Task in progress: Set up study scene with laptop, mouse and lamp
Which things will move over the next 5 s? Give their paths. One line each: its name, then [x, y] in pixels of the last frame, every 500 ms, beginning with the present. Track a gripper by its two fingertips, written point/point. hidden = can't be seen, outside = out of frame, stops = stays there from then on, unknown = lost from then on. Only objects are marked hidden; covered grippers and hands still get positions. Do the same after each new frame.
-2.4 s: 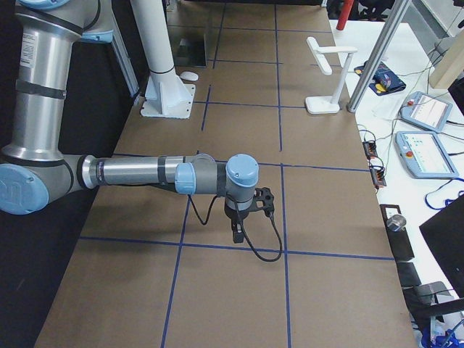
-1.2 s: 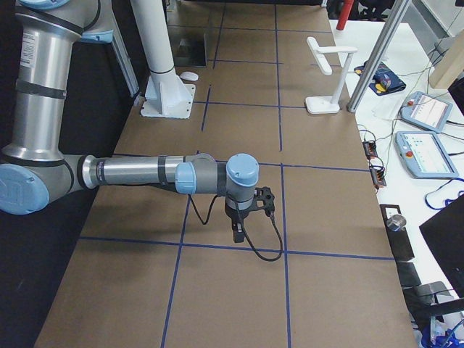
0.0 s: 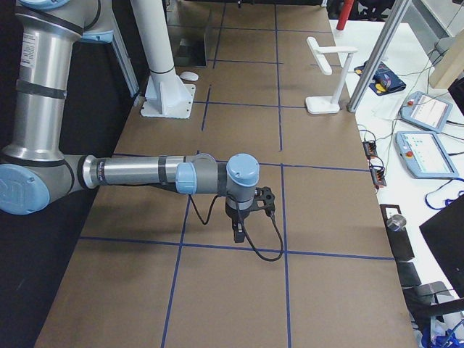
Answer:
grey laptop: [194, 46] [194, 46] [194, 46] [194, 46] [194, 46] [194, 46] [194, 47] [193, 47] [192, 47] [198, 49] [209, 50]
robot's left gripper: [249, 8]/[237, 10] [234, 13]/[219, 11] [225, 17]/[211, 14] [221, 21]/[207, 16] [216, 24]/[203, 19] [216, 28]/[203, 23] [215, 31]/[202, 26] [211, 33]/[203, 30] [209, 32]/[208, 32] [217, 29]/[216, 29] [229, 25]/[228, 24]

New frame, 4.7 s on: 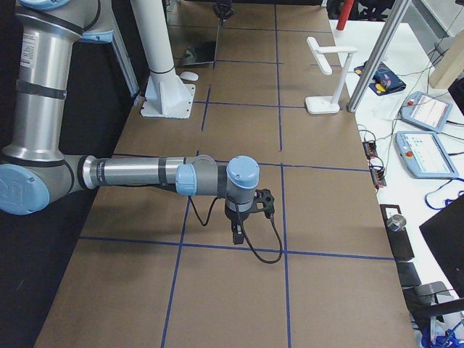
grey laptop: [202, 49] [216, 51] [234, 57] [252, 67] [268, 77] [273, 85] [271, 89] stops
robot's left gripper: [223, 27]/[222, 26] [234, 25]/[233, 25] [251, 28]/[250, 28] [266, 35]/[265, 35] [284, 44]/[283, 44] [290, 58]/[289, 58] [285, 67]/[284, 67] [287, 68]/[282, 69] [293, 56]/[276, 61] [281, 40]/[265, 44] [274, 26]/[262, 31]
robot's right gripper: [233, 217]/[236, 241] [234, 216]/[237, 241] [233, 217]/[237, 241] [233, 216]/[237, 240] [234, 216]/[237, 240] [234, 216]/[237, 240] [234, 216]/[237, 240] [234, 216]/[237, 240] [234, 216]/[237, 240] [237, 213]/[241, 237] [243, 197]/[247, 220]

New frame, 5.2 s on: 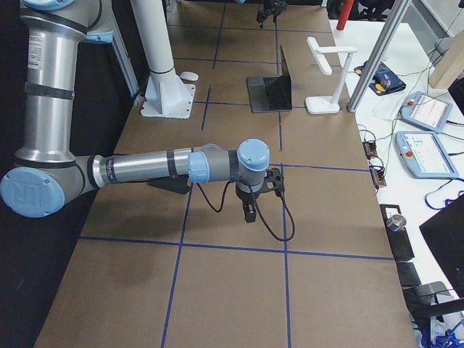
black mouse pad: [170, 182] [170, 182] [170, 182] [170, 182] [170, 182] [170, 182] [170, 182] [171, 181] [181, 175] [198, 164] [221, 153]
robot's left gripper: [269, 18]/[260, 24] [263, 13]/[257, 20] [259, 13]/[255, 20] [256, 16]/[252, 23] stops
robot's right gripper: [245, 189]/[249, 212] [238, 181]/[238, 202] [214, 177]/[211, 197] [193, 169]/[188, 189] [186, 173]/[180, 191] [181, 178]/[176, 194] [179, 182]/[175, 194] [178, 187]/[176, 192] [183, 183]/[183, 183] [205, 169]/[205, 169] [227, 159]/[227, 159]

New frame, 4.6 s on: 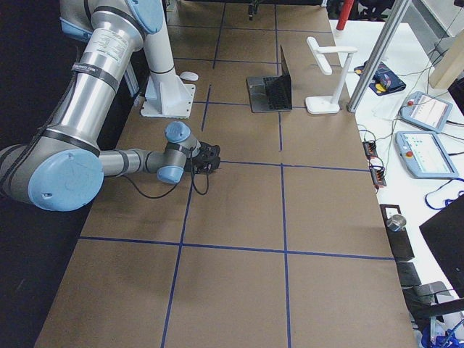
black mouse pad: [200, 162] [225, 151] [245, 141] [264, 133] [277, 127] stops
robot's left gripper: [255, 16]/[251, 22] [255, 16]/[252, 22] [255, 16]/[252, 22] [255, 16]/[252, 22] [256, 16]/[252, 22] [256, 16]/[252, 22] [250, 26]/[246, 31] [234, 40]/[230, 46] [214, 54]/[208, 61] [196, 63]/[190, 70] [190, 70]/[183, 77]
robot's right gripper: [208, 167]/[208, 168] [231, 157]/[231, 157] [263, 141]/[263, 141] [284, 129]/[283, 130] [285, 130]/[285, 133] [286, 125]/[284, 138] [275, 135]/[278, 150] [265, 171]/[273, 189] [241, 207]/[251, 229] [235, 212]/[244, 235] [235, 211]/[245, 234]

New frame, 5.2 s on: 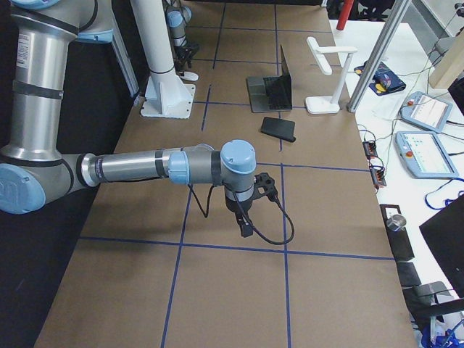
white computer mouse: [188, 76] [188, 76] [188, 77] [189, 77] [190, 77] [190, 77] [200, 76] [217, 75] [236, 86] [257, 105] [265, 112]
robot's left gripper: [189, 71]/[182, 79] [188, 73]/[181, 80] [188, 74]/[181, 81] [187, 75]/[182, 81] [187, 75]/[182, 82] [189, 76]/[184, 81] [198, 71]/[194, 76] [213, 70]/[209, 74] [232, 83]/[228, 88] [251, 103]/[248, 110] [265, 115]/[263, 123]

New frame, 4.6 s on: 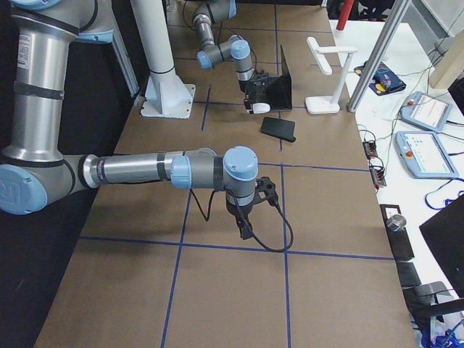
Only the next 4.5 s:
white computer mouse: [260, 108] [266, 113] [272, 118] [276, 122] [274, 124] stops
robot's left gripper: [253, 106]/[251, 113] [267, 116]/[265, 124] [272, 119]/[271, 127] [269, 121]/[268, 130] [266, 119]/[264, 131] [265, 107]/[263, 118] [260, 80]/[256, 89] [265, 52]/[258, 59] [272, 26]/[264, 31] [268, 3]/[262, 8]

